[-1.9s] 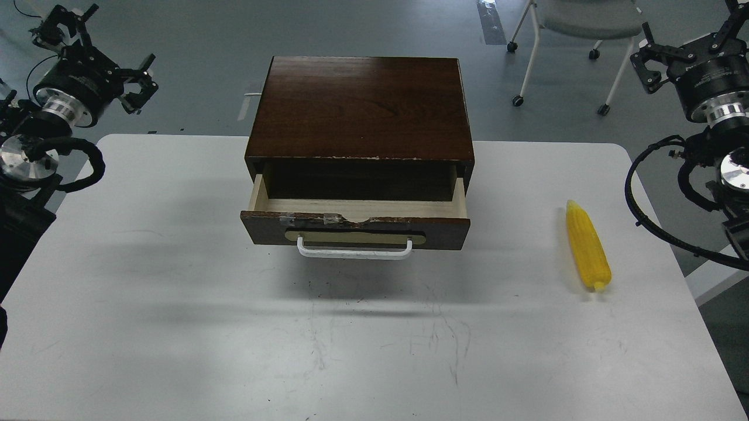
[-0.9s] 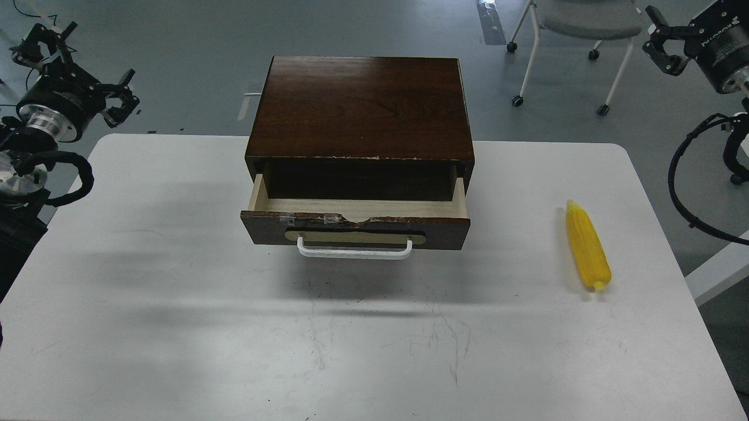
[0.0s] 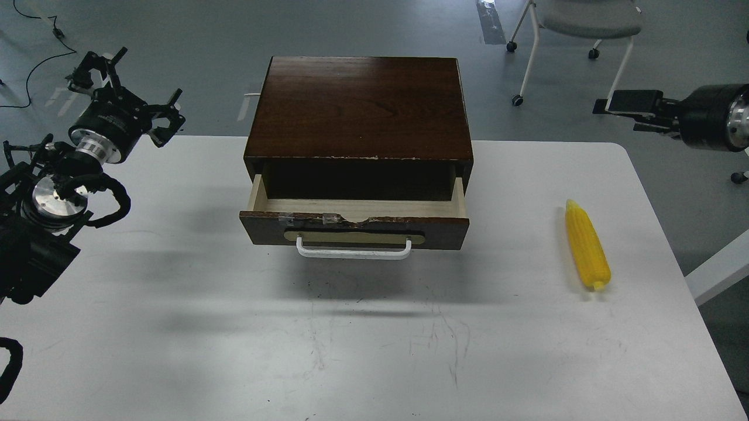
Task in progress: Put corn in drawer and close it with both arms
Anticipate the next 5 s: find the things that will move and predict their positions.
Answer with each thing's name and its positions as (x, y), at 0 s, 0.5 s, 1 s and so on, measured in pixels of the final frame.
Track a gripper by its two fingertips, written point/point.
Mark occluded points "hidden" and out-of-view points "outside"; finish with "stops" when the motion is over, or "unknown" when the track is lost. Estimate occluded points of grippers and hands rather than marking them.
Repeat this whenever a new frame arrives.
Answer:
yellow corn cob: (588, 246) (588, 246) (588, 246) (588, 215) (589, 173) (441, 79) (354, 142) (345, 176) (349, 190) stops
robot's left gripper: (119, 56)/(172, 92) (107, 103)/(157, 136) (103, 103)/(154, 135) (93, 103)/(145, 136) (70, 99)/(124, 133) (69, 103)/(119, 140) (51, 87)/(109, 122) (60, 88)/(117, 122) (54, 87)/(112, 121) (23, 65)/(82, 100) outside/(70, 30)
robot's right gripper: (593, 102)/(630, 120) (592, 186)/(633, 198) (584, 231)/(620, 240) (566, 245)/(575, 247) (572, 171)/(572, 171) (429, 60)/(429, 60) (341, 168)/(341, 166) (347, 199)/(351, 168) (348, 203)/(355, 162) (313, 104)/(349, 61) outside

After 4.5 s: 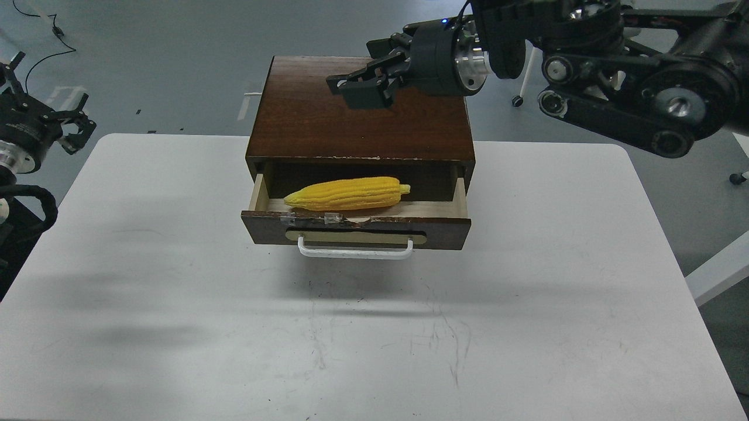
wooden drawer with white handle: (357, 208) (357, 208) (357, 208) (357, 208) (357, 208) (357, 208) (357, 202) (358, 191) (359, 176) (359, 168) (359, 168)
robot's left gripper: (20, 63)/(79, 98) outside/(74, 21) outside (396, 165)/(396, 165) (379, 271)/(379, 271) (352, 284)/(352, 284) (342, 268)/(342, 268) (337, 247)/(337, 247) (335, 227)/(335, 227) (334, 219)/(334, 219) (363, 221)/(362, 220)
robot's right gripper: (316, 96)/(354, 56) outside outside/(613, 5) outside/(618, 27) outside/(647, 39) outside/(651, 40) (730, 0)/(659, 40) outside/(655, 39) outside/(663, 28) stops

